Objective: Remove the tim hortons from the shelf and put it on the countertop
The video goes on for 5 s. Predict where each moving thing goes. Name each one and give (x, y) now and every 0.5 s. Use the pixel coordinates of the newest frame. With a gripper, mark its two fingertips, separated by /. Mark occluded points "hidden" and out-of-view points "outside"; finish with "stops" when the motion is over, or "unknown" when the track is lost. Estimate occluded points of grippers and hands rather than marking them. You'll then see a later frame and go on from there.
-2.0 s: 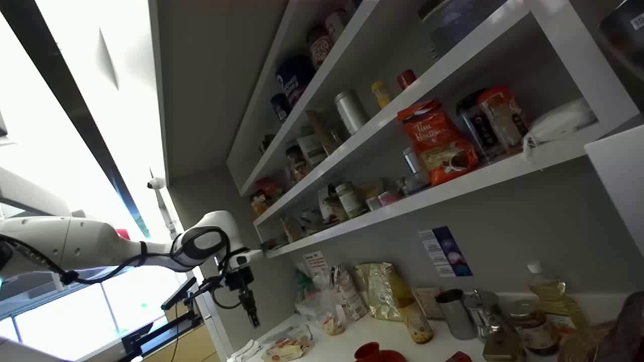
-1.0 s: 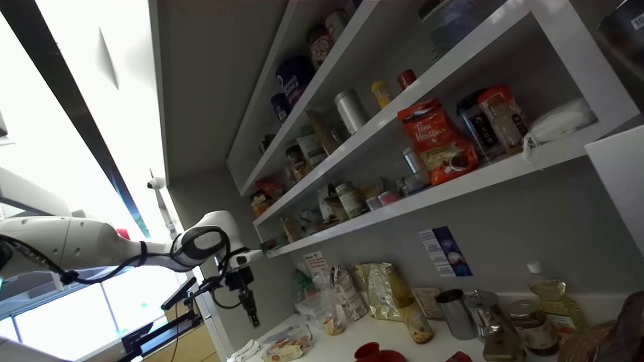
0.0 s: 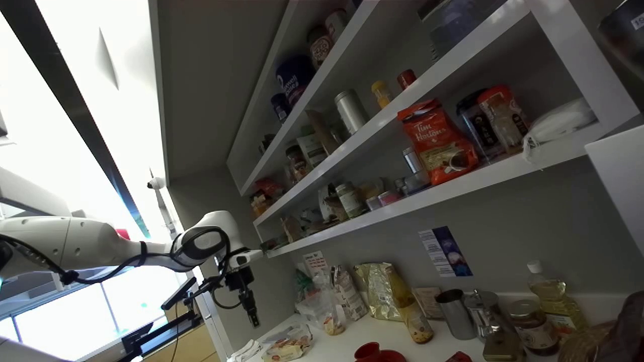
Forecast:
gripper: (259, 327)/(256, 322) (261, 327)/(258, 323) (285, 316)/(286, 312) (305, 297)/(310, 292) (323, 266)/(333, 262) (351, 232)/(356, 234) (378, 182)/(380, 189) (408, 165)/(405, 174) (416, 148)/(412, 160) (434, 152)/(428, 164) (446, 164)/(443, 170)

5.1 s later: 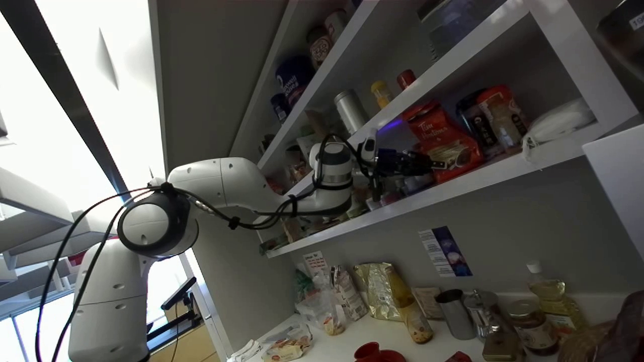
red Tim Hortons coffee bag: (443, 143) (439, 144) (404, 161) (378, 186) (353, 229) (329, 273) (319, 289) (314, 299) (315, 310) (320, 321) (326, 324)
gripper: (446, 164)/(443, 169) (437, 167)/(437, 167) (406, 184)/(405, 185) (372, 210)/(373, 211) (348, 258)/(348, 258) (319, 293)/(318, 293) (301, 308)/(301, 308) (303, 314)/(303, 315) (303, 333)/(303, 333) (311, 339)/(311, 339) (319, 341)/(319, 341)

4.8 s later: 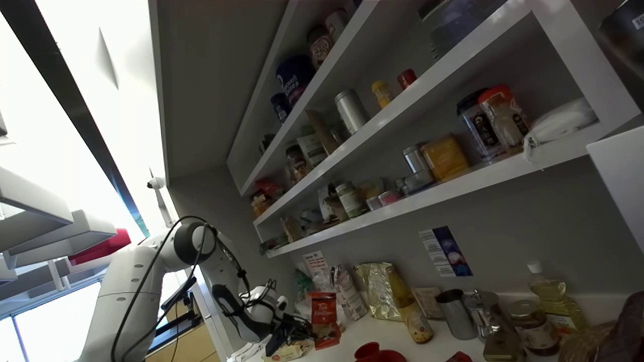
red Tim Hortons coffee bag: (325, 321) (328, 329) (326, 335) (329, 338) (332, 342) stops
gripper: (317, 338)/(317, 338) (321, 347)/(320, 347) (319, 354)/(319, 355) (324, 353)/(324, 353) (330, 351)/(324, 357) (325, 351)/(312, 359) (317, 361)/outside (308, 340)/(296, 341) (308, 309)/(300, 311) (321, 300)/(316, 301) (336, 285)/(327, 290)

